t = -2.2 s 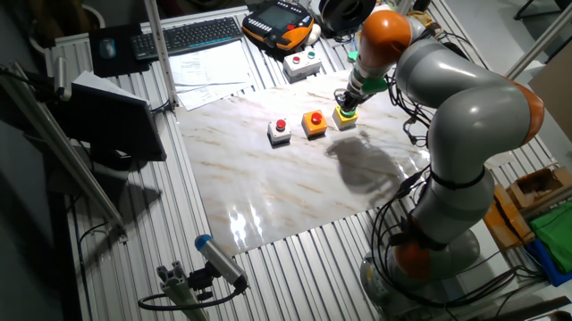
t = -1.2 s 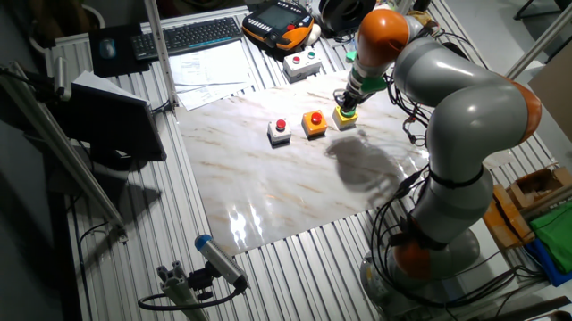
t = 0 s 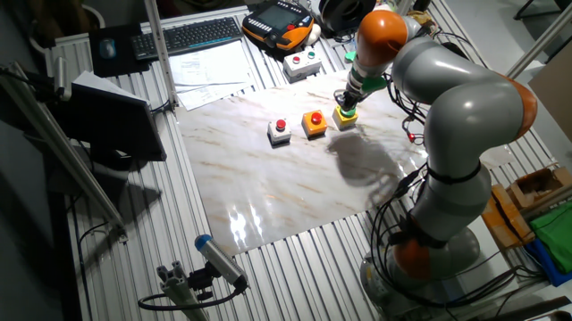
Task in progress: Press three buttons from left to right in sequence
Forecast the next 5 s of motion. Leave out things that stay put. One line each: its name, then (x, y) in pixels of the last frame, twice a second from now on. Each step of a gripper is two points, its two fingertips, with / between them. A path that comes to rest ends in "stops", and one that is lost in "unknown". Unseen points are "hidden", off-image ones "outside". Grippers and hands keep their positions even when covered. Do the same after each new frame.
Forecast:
gripper: (345, 109)/(346, 109) (345, 108)/(345, 108) (347, 105)/(347, 105) (346, 105)/(347, 105) (347, 107)/(347, 107) (347, 108)/(347, 108) (347, 108)/(347, 108) (346, 108)/(346, 108) (343, 103)/(343, 103) (332, 104)/(332, 104) (321, 108)/(321, 108)

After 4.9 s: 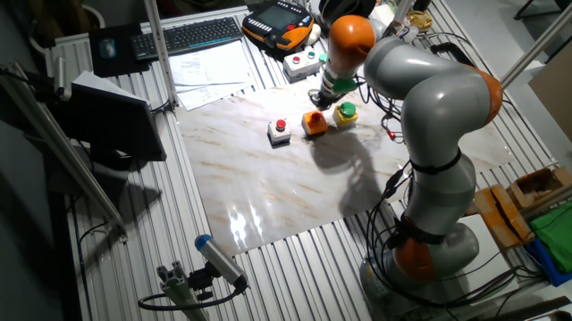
gripper: (323, 107)/(323, 107) (317, 113)/(317, 113) (316, 114)/(316, 114) (315, 116)/(315, 116) (314, 117)/(314, 117) (319, 110)/(319, 110) (320, 109)/(320, 109) (320, 109)/(320, 109) (314, 107)/(314, 107) (301, 111)/(301, 111) (288, 117)/(288, 117)

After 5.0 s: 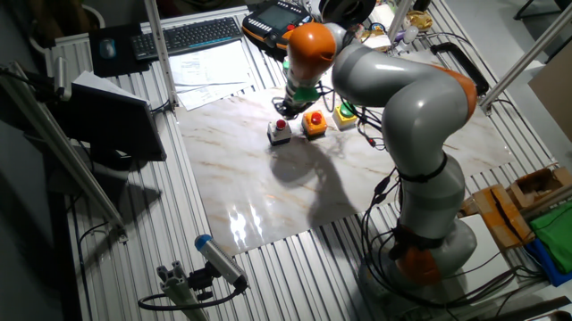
gripper: (288, 117)/(288, 117) (284, 119)/(284, 119) (282, 121)/(282, 121) (281, 123)/(281, 123) (280, 123)/(280, 123) (280, 124)/(280, 124) (280, 124)/(280, 124) (282, 120)/(282, 120) (290, 114)/(290, 114) (300, 111)/(300, 110) (306, 108)/(306, 108)

